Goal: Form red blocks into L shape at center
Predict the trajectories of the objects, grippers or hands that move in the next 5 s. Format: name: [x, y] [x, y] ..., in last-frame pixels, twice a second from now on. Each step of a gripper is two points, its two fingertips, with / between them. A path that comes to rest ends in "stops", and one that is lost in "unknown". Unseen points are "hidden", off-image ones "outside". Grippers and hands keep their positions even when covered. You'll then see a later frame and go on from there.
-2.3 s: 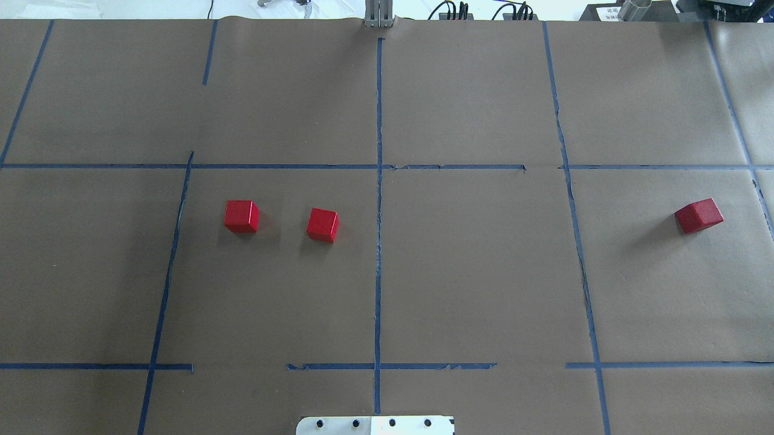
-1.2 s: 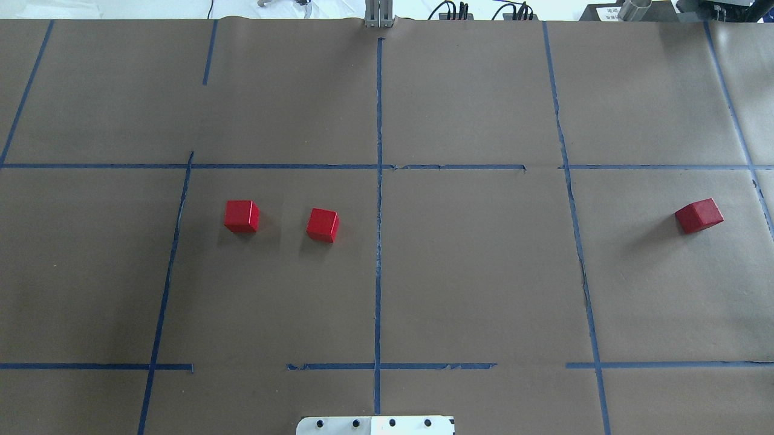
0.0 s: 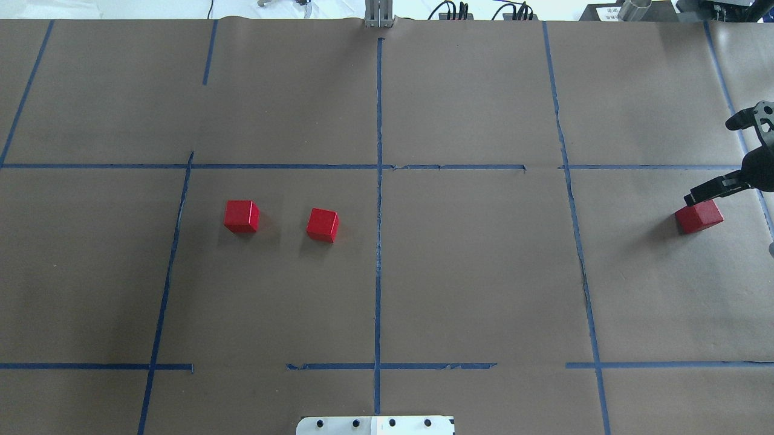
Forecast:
red cube: [699, 216] [699, 216] [697, 215] [659, 209] [556, 202] [458, 221] [390, 248] [382, 264] [380, 273] stops
robot's right gripper: [685, 205]/[721, 194] [680, 219]/[716, 208] [682, 224]/[704, 217] [658, 204]/[681, 197] [547, 195]/[572, 193] [430, 225]/[457, 227] [374, 250]/[401, 253] [368, 268]/[394, 270] [365, 275]/[392, 277] stops

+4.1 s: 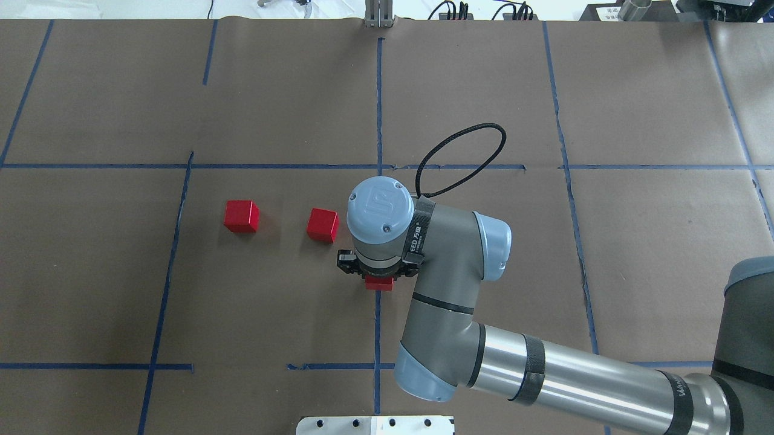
robot's left gripper: outside outside outside outside outside outside [6, 131]/[46, 147] [128, 151]/[170, 162] [222, 190]/[266, 198] [273, 209]/[318, 218] [290, 215]/[334, 223]
robot's right gripper: [365, 277]/[392, 278] [365, 280]/[392, 281] [363, 280]/[395, 281] [353, 276]/[396, 277] [367, 227]/[415, 229] [459, 159]/[505, 156] [590, 136]/[633, 123] [726, 158]/[765, 137] outside outside outside

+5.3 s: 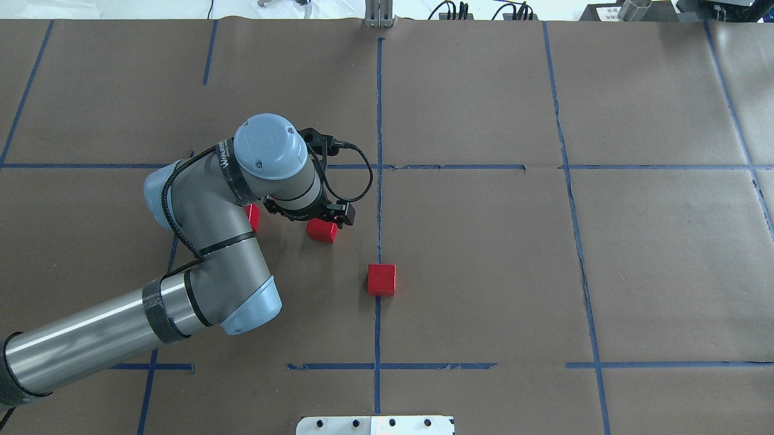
red cube: [323, 225] [323, 225] [323, 225] [351, 229] [378, 236] [384, 243] [380, 248] [377, 251] [380, 256] stops
robot's left gripper: [297, 217]/[340, 224] [299, 223]/[342, 230] [309, 227]/[342, 231] [338, 229]/[364, 231] [370, 242]/[396, 240] [373, 248]/[399, 246] [368, 251]/[394, 250] [366, 254]/[392, 253] [371, 262]/[398, 261] stops

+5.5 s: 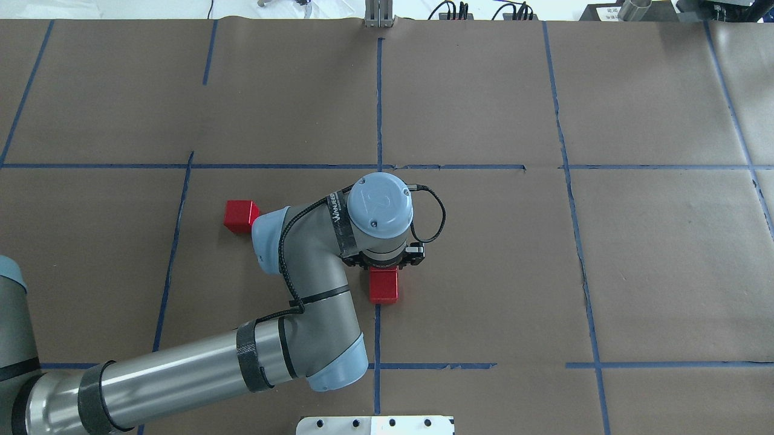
red cube: [242, 216] [242, 216] hidden hidden [242, 216] [242, 216] [242, 216] [243, 216] [260, 214] [277, 212] [307, 225]
robot's left gripper: [369, 265]/[401, 265] [365, 257]/[408, 256] [308, 225]/[358, 223] [227, 205]/[278, 204] [219, 200]/[266, 202] [219, 202]/[264, 204] [220, 206]/[264, 208] [228, 209]/[261, 210] [238, 213]/[265, 213] [264, 212]/[289, 199] [295, 232]/[309, 208]

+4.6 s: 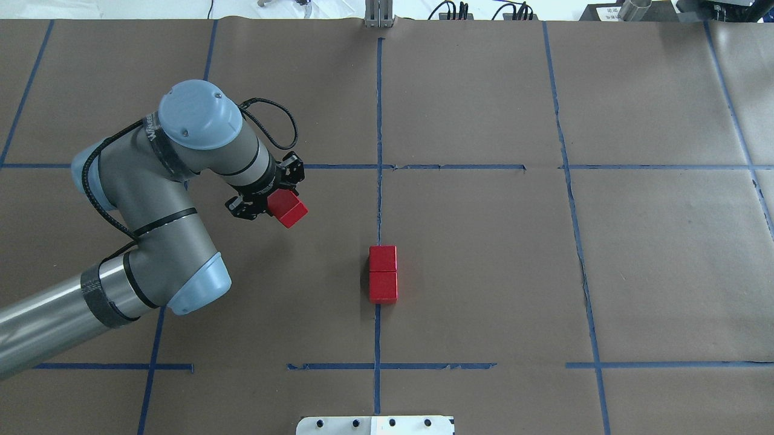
red cube: [287, 208] [315, 232] [337, 257] [345, 258] [352, 259] stops
robot's left gripper: [273, 213]/[295, 195] [301, 242]/[312, 217] [324, 269]/[331, 243] [345, 279]/[351, 252] [343, 274]/[349, 247] [344, 274]/[348, 248] [344, 274]/[347, 248] [345, 274]/[348, 248] [348, 274]/[351, 248] [349, 275]/[352, 249] [348, 281]/[352, 245]

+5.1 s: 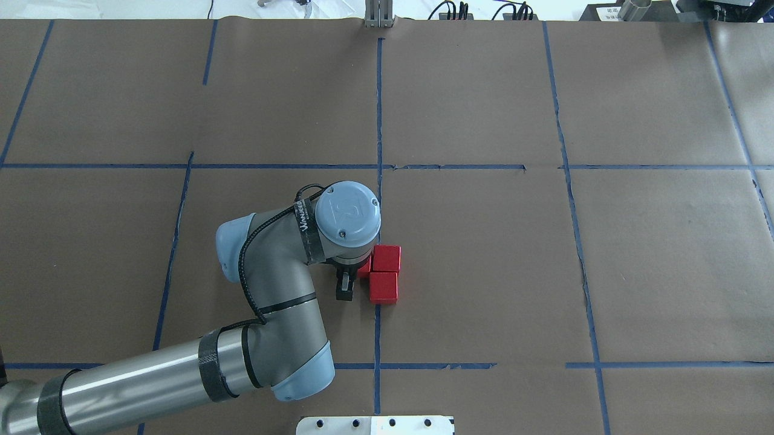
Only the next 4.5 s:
robot's left gripper: [348, 284]/[352, 243] [344, 286]/[352, 240] [274, 269]/[305, 226] [181, 252]/[234, 231] [71, 222]/[128, 224] outside outside outside stops

